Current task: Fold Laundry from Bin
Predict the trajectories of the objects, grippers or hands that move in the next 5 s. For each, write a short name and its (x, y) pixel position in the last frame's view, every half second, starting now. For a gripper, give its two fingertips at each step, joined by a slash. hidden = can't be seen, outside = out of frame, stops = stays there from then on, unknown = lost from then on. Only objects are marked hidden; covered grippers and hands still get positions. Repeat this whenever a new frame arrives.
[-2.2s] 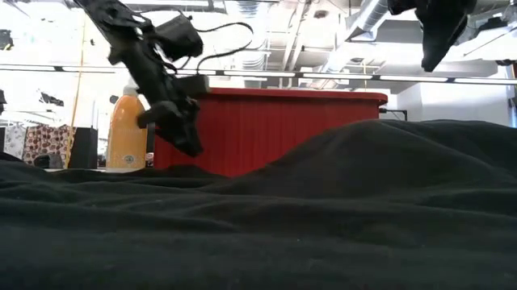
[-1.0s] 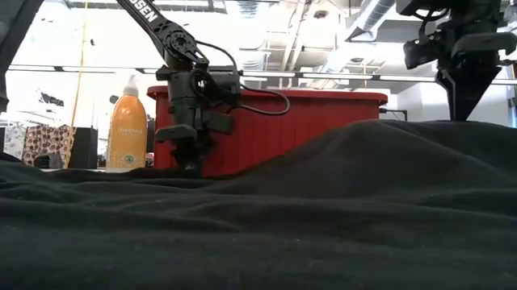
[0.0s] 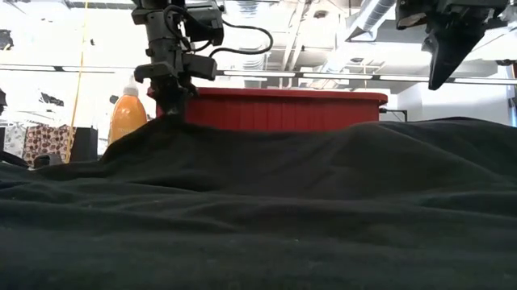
black garment: (267, 208) (267, 208) (267, 208) (267, 208) (267, 208) (267, 208) (269, 205) (269, 203) (263, 209) (257, 216) (253, 221)
left gripper: (170, 124)/(175, 122) (167, 125)/(172, 123) (164, 125)/(169, 123) (162, 125)/(166, 123) (161, 125)/(165, 123) (158, 125)/(163, 123) (156, 120)/(161, 118) (154, 112)/(160, 110) outside outside outside
right gripper: (430, 89)/(435, 89) (430, 111)/(435, 113) (430, 124)/(436, 125) (431, 122)/(437, 123) (438, 126)/(443, 127) (448, 131)/(455, 133) (458, 116)/(464, 116) (465, 96)/(471, 97) outside outside outside

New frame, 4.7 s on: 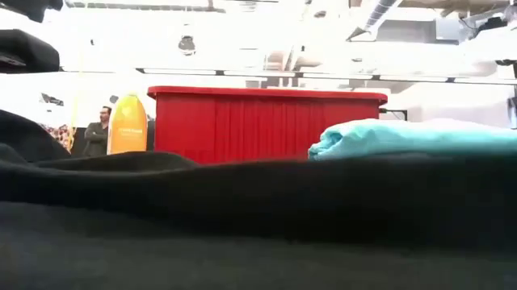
left gripper: outside outside outside (62, 147)/(76, 156) (61, 154)/(75, 160) (21, 156)/(35, 166) (14, 147)/(20, 149) (34, 115)/(44, 116) (34, 149)/(53, 153) (37, 157)/(48, 164) (22, 154)/(28, 159)

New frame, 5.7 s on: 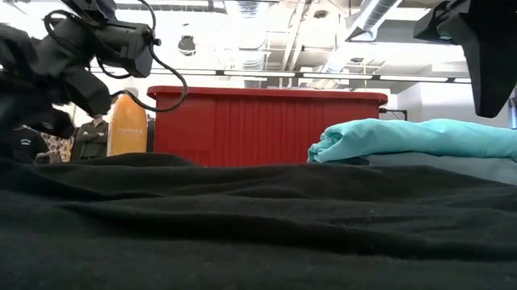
left gripper: (0, 149)/(0, 153) outside outside outside outside outside outside (7, 102)/(36, 106) (32, 151)/(54, 151) (61, 185)/(77, 183) (106, 163)/(117, 161)
right gripper: (481, 115)/(491, 117) (460, 120)/(493, 119) (457, 120)/(497, 119) (459, 120)/(500, 118) (451, 121)/(487, 120) (441, 123)/(470, 122) outside outside outside outside outside

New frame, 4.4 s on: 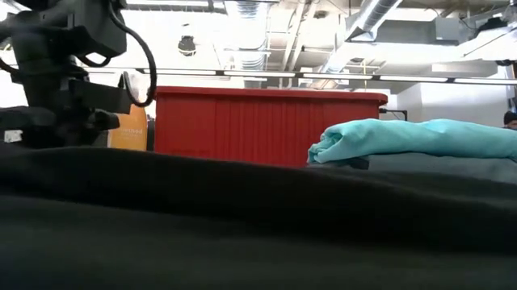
black garment: (249, 224) (255, 222) (261, 220) (263, 220) (263, 220) (263, 220) (263, 220) (263, 220) (263, 220) (261, 220) (264, 189)
left gripper: (53, 189)/(69, 187) (97, 167)/(109, 165) (142, 145)/(149, 144) outside outside outside outside outside outside outside outside

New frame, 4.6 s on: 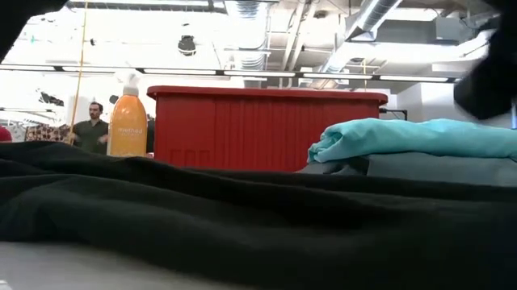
black garment: (260, 220) (265, 182) (271, 143) (157, 127) (113, 137) (104, 145) (101, 160) (99, 174) (99, 174) (99, 176) (142, 186)
right gripper: outside outside outside outside (113, 32)/(121, 39) (116, 47)/(126, 55) (120, 71)/(133, 83) (124, 95)/(141, 111) (186, 81)/(202, 100) (115, 107)/(124, 118) (198, 117)/(208, 126)

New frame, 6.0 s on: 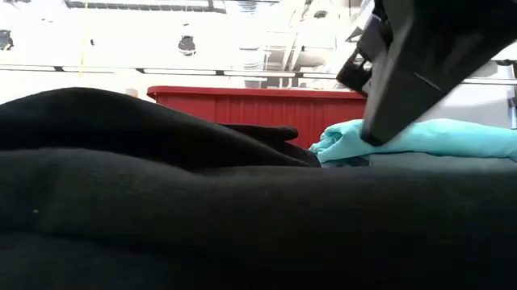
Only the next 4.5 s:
black garment: (230, 205) (230, 205) (230, 205) (230, 205) (230, 204) (229, 200) (228, 201) (229, 207) (230, 215) (202, 222)
left gripper: outside outside (315, 120)/(327, 108) (313, 146)/(324, 141) (305, 162)/(315, 163) (290, 137)/(298, 135) (215, 121)/(223, 117) (68, 115)/(76, 110) (2, 103)/(10, 98) outside
right gripper: (364, 137)/(376, 144) (403, 131)/(417, 138) (442, 124)/(457, 132) (453, 122)/(469, 130) (443, 123)/(458, 131) (428, 127)/(443, 134) (412, 122)/(426, 129) (380, 109)/(392, 117) (294, 134)/(308, 149) (225, 242)/(241, 258)

